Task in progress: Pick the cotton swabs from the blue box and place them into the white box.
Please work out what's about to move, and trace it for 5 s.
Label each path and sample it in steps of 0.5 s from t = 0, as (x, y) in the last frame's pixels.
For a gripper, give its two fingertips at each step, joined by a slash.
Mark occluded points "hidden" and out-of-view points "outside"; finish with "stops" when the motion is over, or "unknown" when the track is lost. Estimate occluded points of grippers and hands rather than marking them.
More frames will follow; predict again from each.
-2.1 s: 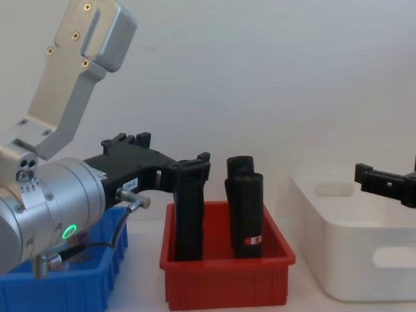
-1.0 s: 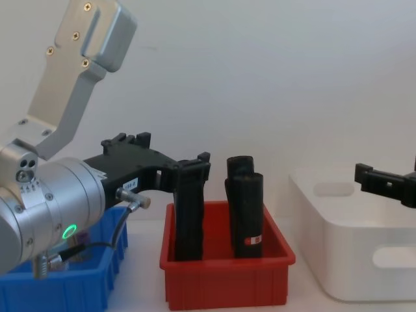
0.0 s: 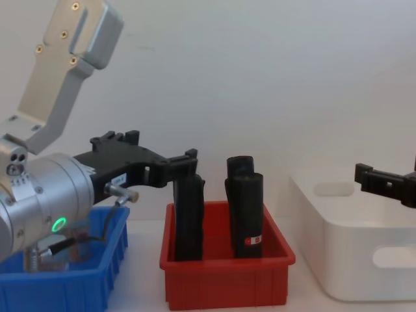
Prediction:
clear swab jar with light blue lid: (50, 263) (50, 263) (50, 263) (50, 263) (50, 263) (51, 262) (58, 254) (71, 220) (94, 188) (136, 162) (169, 146)
left gripper: (133, 138)/(192, 161) (98, 150)/(155, 167) (52, 178)/(107, 189) (28, 208)/(82, 215) (26, 229)/(78, 234) (29, 237)/(75, 241) (45, 229)/(75, 232) (56, 189)/(88, 192) (77, 152)/(111, 155) (117, 123)/(151, 126) (150, 104)/(183, 108)
right gripper: (360, 174)/(415, 163) (360, 174)/(415, 163) (360, 174)/(415, 163) (360, 174)/(415, 163) (360, 174)/(415, 163) (360, 174)/(415, 163) (360, 174)/(415, 163) (360, 174)/(415, 163) (360, 174)/(415, 163) (360, 174)/(415, 163) (344, 174)/(401, 161)

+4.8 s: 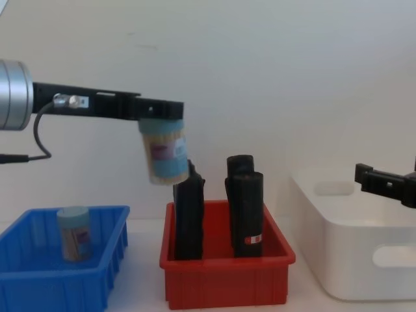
clear swab jar with light blue lid: (164, 148) (175, 143) (186, 139) (197, 134) (197, 134) (197, 134) (198, 133) (204, 127) (209, 122) (262, 123) (327, 125)
left gripper: (144, 107)/(178, 111) (158, 101)/(190, 104) (171, 95)/(201, 98) (184, 90)/(213, 91) (184, 90)/(213, 91) (184, 90)/(213, 91) (184, 90)/(213, 91) (180, 89)/(216, 91) (175, 89)/(218, 91) stops
right gripper: (360, 174)/(415, 163) (320, 175)/(378, 157) (280, 176)/(339, 151) (240, 177)/(301, 144) (205, 178)/(251, 141) (194, 174)/(240, 135) (186, 166)/(229, 133) (189, 157)/(230, 132) (193, 148)/(231, 130) (244, 146)/(281, 131) (308, 145)/(344, 133)

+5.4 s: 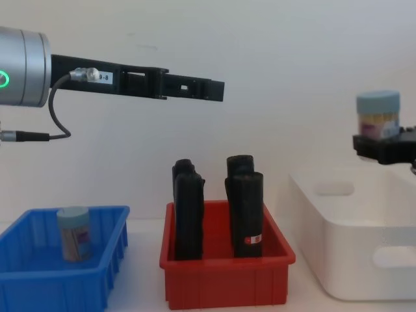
clear swab jar with light blue lid: (378, 127) (380, 159) (382, 194) (389, 241) (392, 260) stops
left gripper: (174, 88)/(219, 91) (174, 88)/(219, 91) (174, 88)/(219, 91) (174, 88)/(219, 91) (174, 88)/(219, 91) (173, 96)/(219, 100) (167, 109)/(216, 118) (157, 123)/(211, 139) (148, 136)/(207, 159) (145, 140)/(205, 164) (144, 140)/(205, 164)
right gripper: (359, 144)/(394, 135) (362, 173)/(395, 163) (364, 197)/(396, 187) (362, 191)/(405, 179) (369, 164)/(413, 154) (375, 149)/(415, 141) (372, 156)/(415, 146) (367, 164)/(415, 154) (361, 172)/(415, 162) stops

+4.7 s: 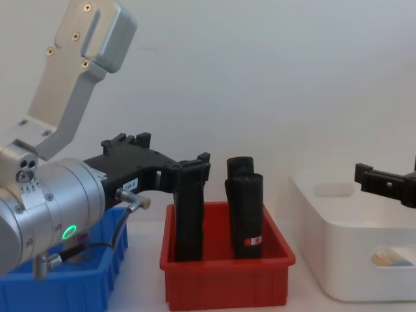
black bag roll with red label: (248, 221) (248, 221) (248, 221) (248, 221) (248, 221) (248, 221) (248, 221) (245, 221) (243, 215) (244, 200) (270, 180)
right gripper: (360, 174)/(415, 163) (360, 174)/(415, 163) (360, 174)/(415, 163) (343, 182)/(396, 170) (321, 193)/(371, 178) (283, 199)/(327, 182) (246, 205)/(283, 186) (232, 207)/(260, 189) (232, 200)/(254, 185) (232, 182)/(256, 169) (258, 160)/(284, 149)

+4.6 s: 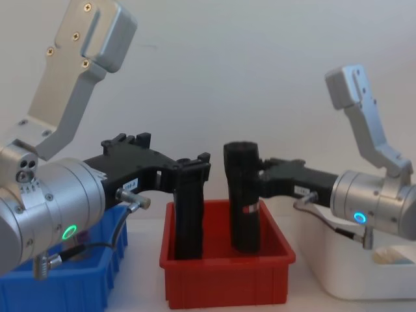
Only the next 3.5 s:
black bag roll with red label: (244, 197) (277, 175) (310, 154) (343, 133) (352, 170) (350, 226) (345, 229) (344, 229)
right gripper: (232, 179)/(256, 166) (265, 156)/(291, 145) (297, 132)/(326, 123) (330, 109)/(361, 101) (339, 146)/(369, 136) (337, 161)/(370, 154) (332, 163)/(381, 153) (333, 162)/(382, 152)

